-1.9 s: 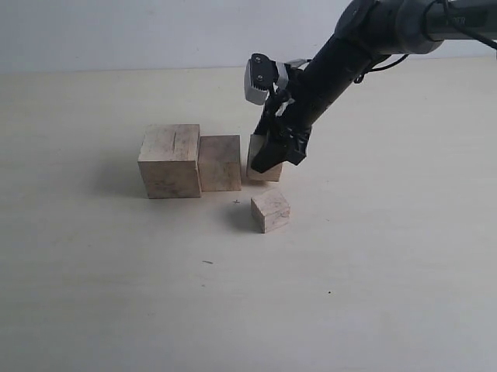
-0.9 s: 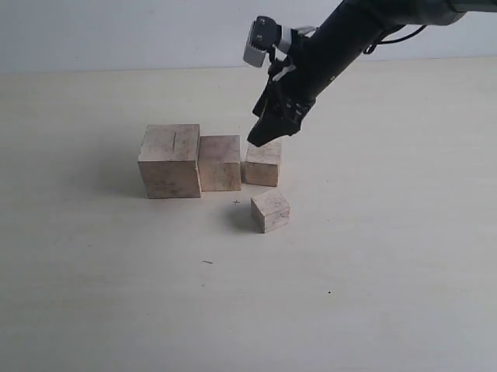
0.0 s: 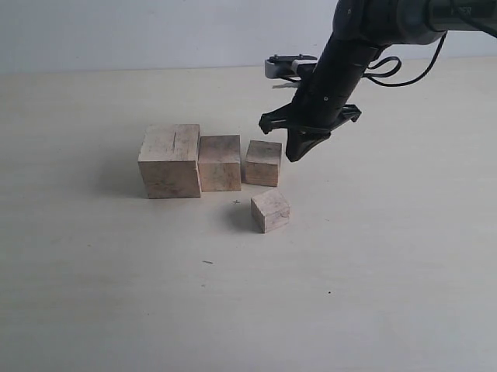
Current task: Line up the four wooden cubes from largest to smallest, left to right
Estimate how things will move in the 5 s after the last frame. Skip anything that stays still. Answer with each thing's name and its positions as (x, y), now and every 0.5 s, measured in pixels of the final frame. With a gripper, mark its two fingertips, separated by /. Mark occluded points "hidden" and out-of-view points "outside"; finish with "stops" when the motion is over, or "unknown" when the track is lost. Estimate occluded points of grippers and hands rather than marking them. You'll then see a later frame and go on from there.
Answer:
robot's right gripper: (291, 157)/(292, 157) (289, 153)/(289, 153) (286, 156)/(286, 156) (279, 155)/(280, 155) (280, 160)/(280, 160) (278, 160)/(279, 160) (287, 141)/(287, 141) (265, 145)/(265, 145) (279, 190)/(281, 189) (238, 199)/(288, 179) (244, 227)/(290, 207)

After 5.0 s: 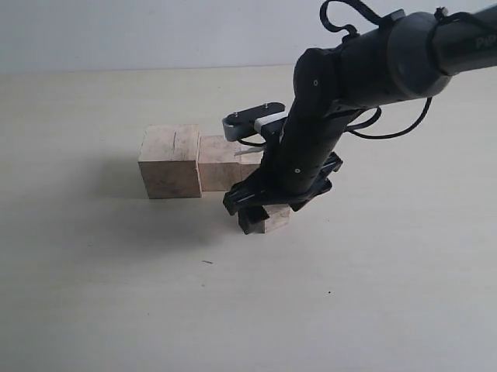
smallest wooden cube: (270, 211) (277, 182) (332, 129) (317, 142) (303, 156) (294, 164) stops
robot's right gripper: (244, 227)/(290, 207) (262, 203)/(291, 188) (336, 142)/(350, 124) (320, 166)/(321, 143) (303, 170)/(306, 148) (300, 179)/(304, 158) (295, 180)/(301, 154) (295, 134)/(310, 111) (326, 143)/(326, 143) (325, 174)/(325, 174) (317, 175)/(318, 175)

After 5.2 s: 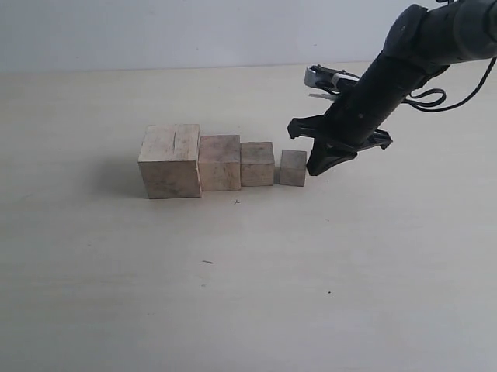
robot's right gripper: (311, 171)/(311, 171) (304, 174)/(304, 174) (300, 170)/(300, 170) (303, 173)/(303, 173) (322, 123)/(322, 123) (384, 61)/(384, 61) (393, 78)/(393, 78) (392, 79)/(393, 79) (393, 79)/(393, 79) (419, 23)/(419, 23) outside

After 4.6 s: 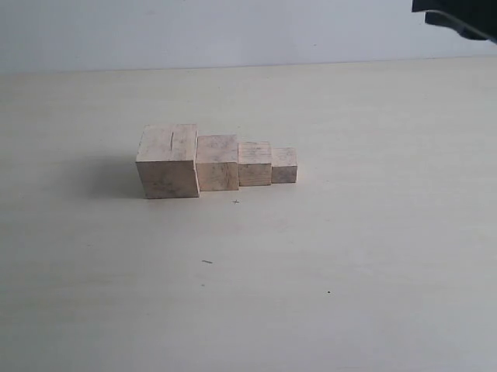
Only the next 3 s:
robot's right gripper: (430, 8)/(430, 8) outside outside outside outside stops

